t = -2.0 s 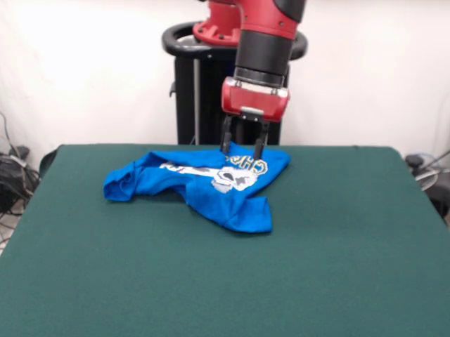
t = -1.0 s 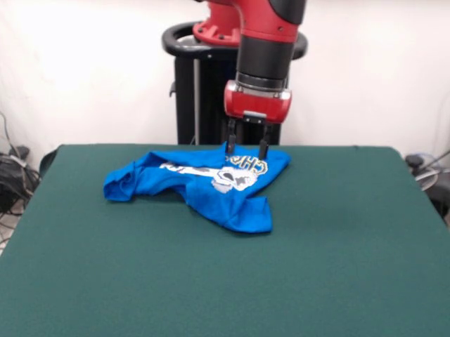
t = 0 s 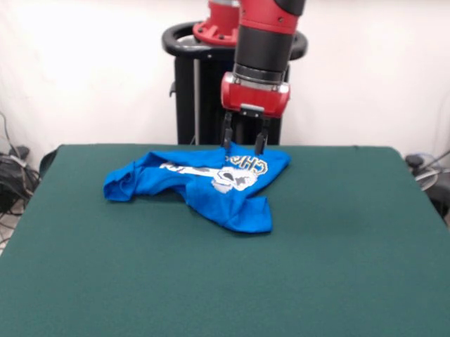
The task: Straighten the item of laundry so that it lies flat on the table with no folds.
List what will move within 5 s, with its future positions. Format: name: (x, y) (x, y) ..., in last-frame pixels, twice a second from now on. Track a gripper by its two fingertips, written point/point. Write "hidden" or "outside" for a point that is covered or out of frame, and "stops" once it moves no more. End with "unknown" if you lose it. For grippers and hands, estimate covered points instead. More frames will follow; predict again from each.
gripper: (258, 152)/(235, 148) (254, 152)/(231, 148) (247, 156)/(225, 151) (249, 150)/(226, 146) (290, 127)/(263, 124) (309, 160)/(280, 156) (283, 206)/(255, 200) (250, 225)/(225, 219) (270, 208)/(246, 204) (292, 199)/(268, 197) (292, 224)/(268, 222)

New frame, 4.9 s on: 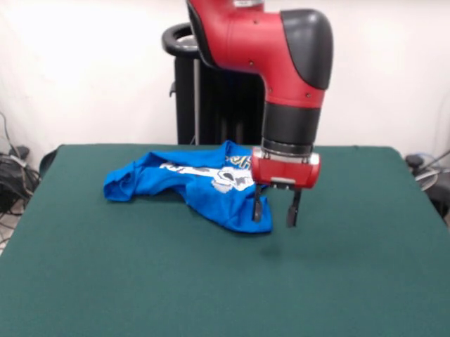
blue printed t-shirt: (205, 183) (205, 183) (205, 183) (205, 183) (205, 183) (205, 183) (205, 183) (205, 183) (207, 184) (214, 184) (242, 182)
gripper: (291, 224)/(267, 221) (294, 228)/(271, 226) (310, 211)/(287, 210) (315, 215)/(293, 213) (297, 225)/(275, 221) (284, 211)/(262, 206) (265, 214)/(244, 209) (261, 217)/(241, 213) (263, 217)/(242, 214) (269, 213)/(269, 213) (307, 182)/(307, 182)

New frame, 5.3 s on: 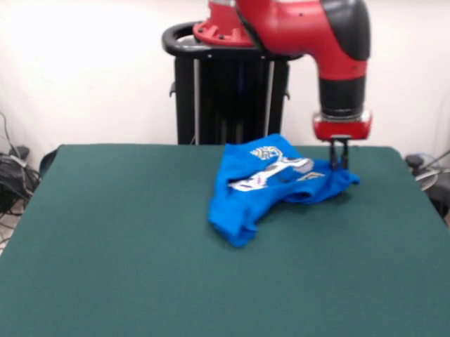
blue printed t-shirt: (271, 180) (295, 180) (302, 180) stops
gripper: (339, 168)/(339, 168) (370, 174)/(370, 174) (389, 173)/(372, 172) (396, 148)/(375, 145) (382, 134)/(362, 128) (336, 147)/(318, 138) (303, 158)/(287, 149) (280, 169)/(265, 159) (275, 174)/(259, 165) (270, 173)/(270, 173) (272, 172)/(272, 172)

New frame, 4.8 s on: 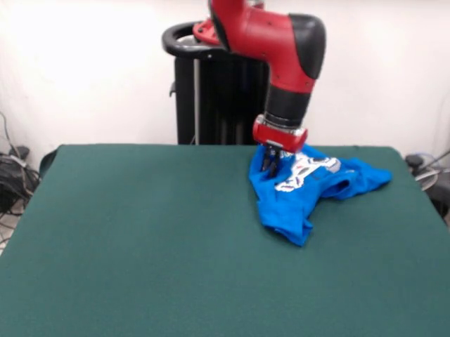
blue printed t-shirt: (303, 181) (303, 181) (302, 180) (297, 179) (287, 178) (262, 183) (231, 192) (214, 196) (206, 198) stops
gripper: (271, 173)/(271, 173) (272, 171)/(272, 171) (259, 165)/(259, 165) (254, 160)/(254, 160) (230, 164)/(230, 164) (203, 171)/(203, 171) (169, 185)/(169, 185) (144, 212)/(144, 212) (146, 214)/(142, 214) (172, 198)/(150, 198) (212, 187)/(189, 187)

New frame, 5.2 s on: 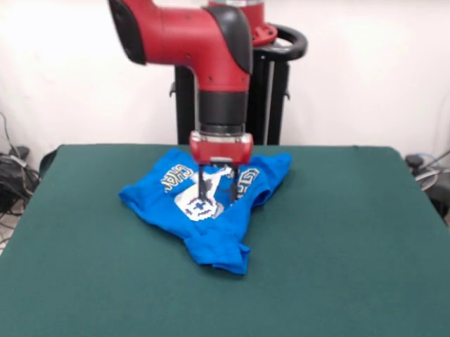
blue printed t-shirt: (206, 198) (206, 198) (204, 195) (202, 194) stops
gripper: (231, 197)/(209, 197) (223, 211)/(223, 211) (213, 202)/(213, 202) (219, 191)/(199, 188) (230, 174)/(210, 171) (214, 183)/(194, 177) (199, 183)/(180, 176) (197, 186)/(180, 178) (196, 188)/(179, 181) (192, 187)/(174, 179) (180, 185)/(162, 177)

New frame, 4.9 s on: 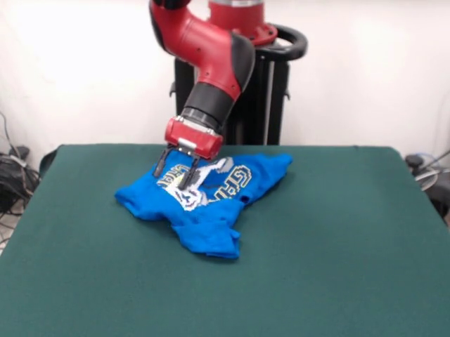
gripper: (181, 185)/(163, 177) (170, 186)/(152, 178) (167, 187)/(150, 179) (176, 187)/(158, 180) (202, 188)/(184, 180) (223, 176)/(205, 168) (255, 168)/(236, 160) (227, 156)/(207, 145) (175, 162)/(156, 150) (172, 194)/(153, 182) (183, 202)/(165, 192)

